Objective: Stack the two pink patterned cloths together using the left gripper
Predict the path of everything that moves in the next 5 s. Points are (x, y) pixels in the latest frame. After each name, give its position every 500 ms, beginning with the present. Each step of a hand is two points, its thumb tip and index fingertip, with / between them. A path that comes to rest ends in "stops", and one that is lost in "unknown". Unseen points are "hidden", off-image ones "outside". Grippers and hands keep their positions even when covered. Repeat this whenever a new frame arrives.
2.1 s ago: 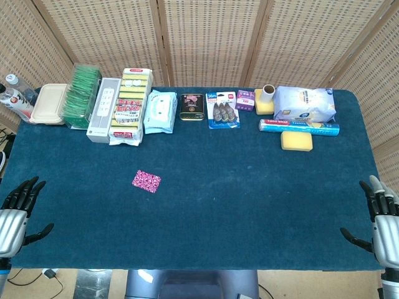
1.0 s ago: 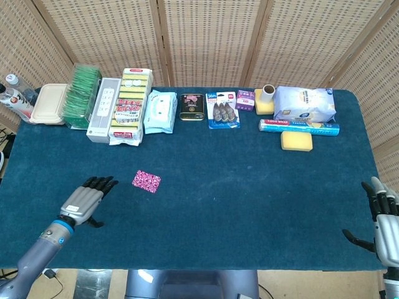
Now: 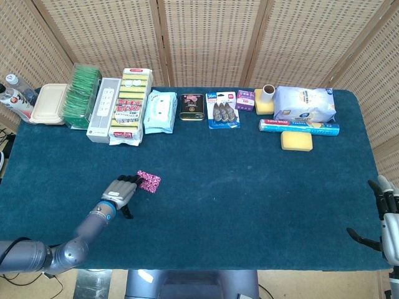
pink patterned card: (147, 181) (160, 189) (177, 197) (195, 205) (199, 209) stops
pink patterned card: (147, 181) (152, 183) (154, 186) (167, 196) (170, 197) (169, 197) (168, 199) (167, 207) stops
left robot hand: (132, 218)/(144, 179) (143, 226)/(157, 187) (156, 236)/(175, 197) (169, 244)/(191, 205) (169, 241)/(190, 201) (160, 241)/(180, 201) (152, 246)/(173, 207) (150, 253)/(173, 213) (154, 241)/(176, 202) (155, 219)/(170, 187) (158, 221)/(172, 191)

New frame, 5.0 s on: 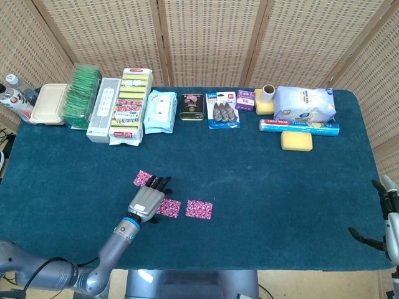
pink patterned card: (167, 207) (167, 207) (166, 208) (162, 204) (147, 190) (137, 179) (144, 181) (147, 181) stops
left robot hand: (158, 221)/(172, 191) (160, 219)/(171, 193) (160, 218)/(170, 194) (155, 213)/(165, 189) (140, 199)/(149, 177) (128, 188)/(138, 166) (136, 190)/(147, 168) (140, 191)/(150, 168) (142, 190)/(154, 166) (146, 192)/(158, 167) (174, 206)/(186, 180)

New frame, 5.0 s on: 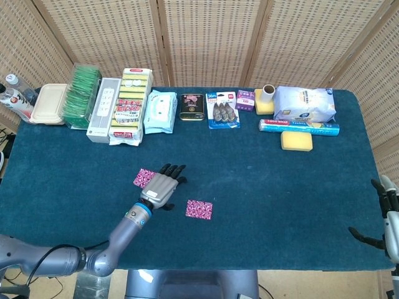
pink patterned card: (199, 209) (199, 209) (199, 209) (199, 209) (198, 210) (196, 209) (186, 200) (156, 184) (145, 179) stops
left robot hand: (174, 206)/(186, 180) (188, 219)/(201, 192) (193, 222)/(204, 194) (195, 223)/(206, 195) (195, 222)/(205, 195) (192, 220)/(202, 195) (181, 211)/(191, 186) (152, 195)/(160, 170) (139, 189)/(147, 165) (141, 189)/(149, 165) (142, 190)/(152, 164)

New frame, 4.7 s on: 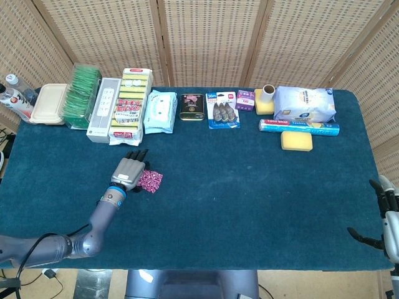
left robot hand: (141, 189)/(148, 165) (143, 191)/(154, 164) (146, 194)/(156, 165) (148, 197)/(158, 167) (146, 201)/(158, 171) (147, 200)/(156, 171) (148, 198)/(158, 169) (149, 199)/(159, 170) (148, 197)/(158, 167) stops

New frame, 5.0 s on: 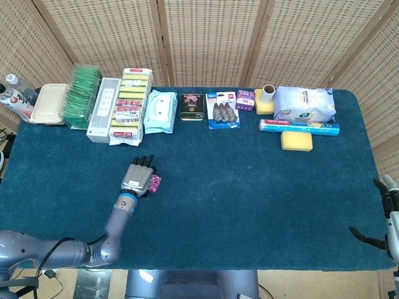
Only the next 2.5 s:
left robot hand: (147, 195)/(156, 169) (147, 194)/(157, 168) (147, 193)/(156, 166) (148, 193)/(159, 166) (148, 193)/(161, 163) (138, 193)/(150, 156)

